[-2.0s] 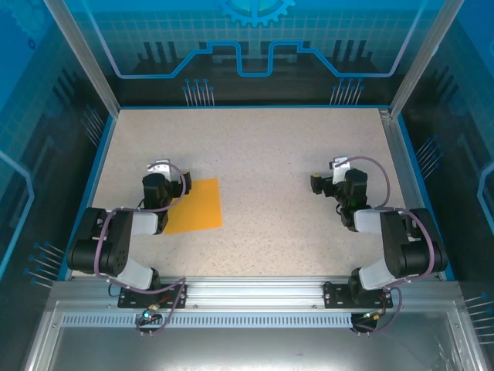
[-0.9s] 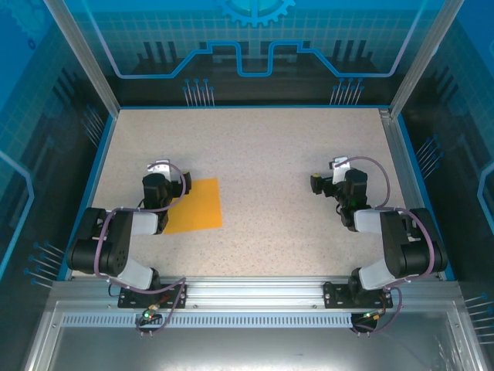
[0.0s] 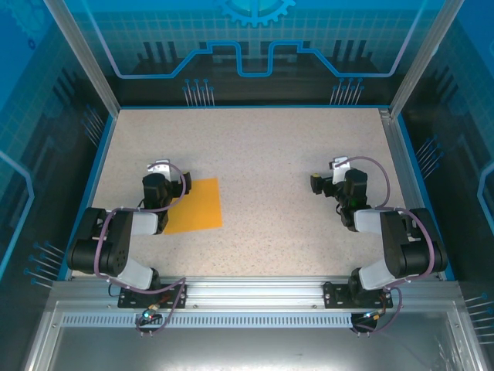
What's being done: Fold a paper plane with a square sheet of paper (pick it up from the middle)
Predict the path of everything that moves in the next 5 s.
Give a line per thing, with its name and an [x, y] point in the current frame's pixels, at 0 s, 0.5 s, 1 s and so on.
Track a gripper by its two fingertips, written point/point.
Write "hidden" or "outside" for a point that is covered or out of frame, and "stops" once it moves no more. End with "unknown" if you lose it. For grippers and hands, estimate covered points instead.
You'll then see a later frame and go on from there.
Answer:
orange paper sheet: [192, 206] [192, 206] [192, 206] [192, 206] [216, 201] [231, 198] [231, 198] [239, 198] [261, 197] [269, 197] [269, 197]
robot's left gripper: [157, 175]/[183, 173] [151, 166]/[178, 163] [167, 177]/[187, 164] [190, 208]/[210, 195] [219, 207]/[239, 195] [226, 195]/[247, 185] [178, 203]/[199, 188] [180, 201]/[199, 187] [182, 199]/[202, 187] [192, 202]/[210, 190] [199, 201]/[215, 190]
robot's right gripper: [316, 175]/[341, 170] [324, 164]/[351, 162] [319, 173]/[343, 181] [288, 175]/[310, 180] [282, 188]/[307, 191] [274, 189]/[297, 193] [219, 185]/[235, 186] [230, 197]/[245, 198] [259, 197]/[274, 198] [264, 196]/[281, 195] [257, 196]/[283, 191]

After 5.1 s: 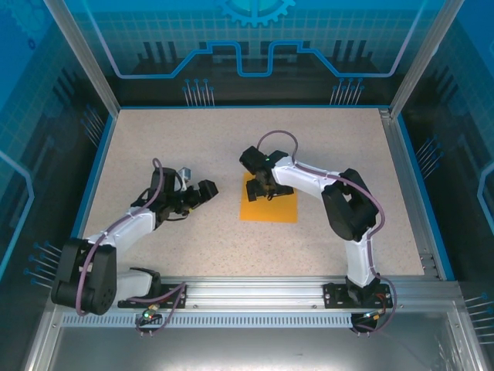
robot's left gripper: [200, 202]/[217, 191] [225, 200]/[242, 193] [227, 198]/[244, 188] [223, 196]/[241, 185] stops
robot's right gripper: [258, 196]/[283, 191] [267, 187]/[294, 185] [265, 191]/[290, 190] [256, 192]/[279, 193] [255, 199]/[278, 197] [253, 198]/[277, 193] stops

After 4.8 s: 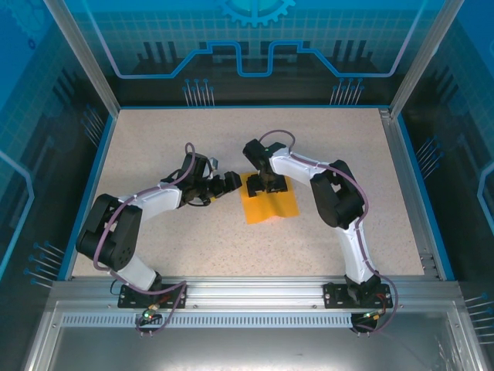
orange paper sheet: [268, 196] [267, 196] [267, 196] [268, 198] [268, 199] [263, 198] [258, 197] stops
robot's left gripper: [221, 194]/[240, 185] [221, 195]/[240, 185] [221, 195]/[240, 186] [221, 195]/[240, 186] [217, 194]/[235, 184] [216, 187]/[231, 174] [231, 198]/[245, 187] [240, 199]/[251, 190] [247, 200]/[255, 195] [249, 197]/[250, 197] [248, 198]/[248, 198]
robot's right gripper: [256, 195]/[277, 192] [251, 191]/[275, 187] [252, 193]/[276, 190] [255, 193]/[272, 190] [257, 189]/[264, 189] [242, 180]/[248, 183] [255, 188]/[268, 193] [259, 190]/[272, 196] [260, 189]/[272, 197] [262, 189]/[275, 198] [265, 192]/[275, 198]

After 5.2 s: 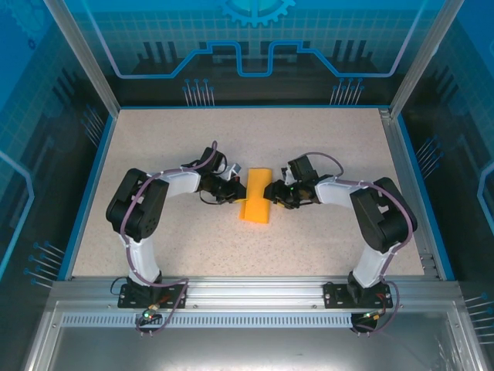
robot's left gripper: [247, 199]/[247, 199] [242, 197]/[248, 195] [223, 185]/[232, 182] [219, 188]/[229, 184] [224, 187]/[232, 184] [234, 192]/[238, 190] [247, 192]/[247, 192] [250, 194]/[250, 194] stops
robot's right gripper: [265, 197]/[274, 202] [264, 197]/[274, 202] [262, 197]/[273, 202] [260, 198]/[273, 202] [260, 198]/[274, 203] [261, 198]/[274, 203] [261, 199]/[274, 203] [261, 198]/[274, 203] [260, 198]/[274, 202] [261, 188]/[263, 188] [261, 194]/[261, 194]

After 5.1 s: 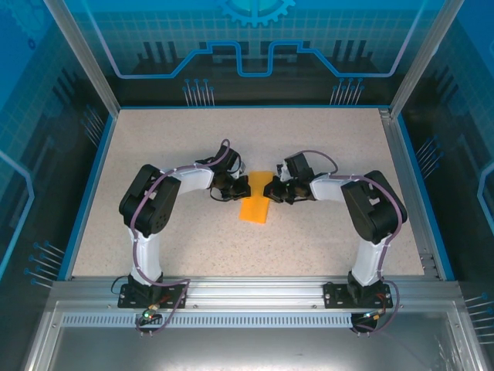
robot's right gripper: [263, 195]/[263, 195] [266, 201]/[266, 201] [261, 201]/[261, 201] [262, 205]/[262, 205] [262, 209]/[262, 209] [260, 208]/[260, 208] [261, 215]/[261, 215] [258, 218]/[259, 218] stops

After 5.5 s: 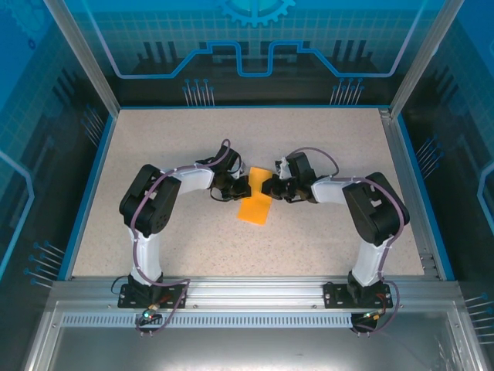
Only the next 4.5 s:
robot's right gripper: [261, 191]/[261, 191] [264, 195]/[265, 195] [267, 187]/[268, 187] [267, 187]/[268, 187] [269, 185]/[270, 185] [271, 178]/[272, 178] [274, 179]/[274, 180] [274, 172]/[275, 173] [274, 177]/[275, 178] [280, 173]/[283, 175]

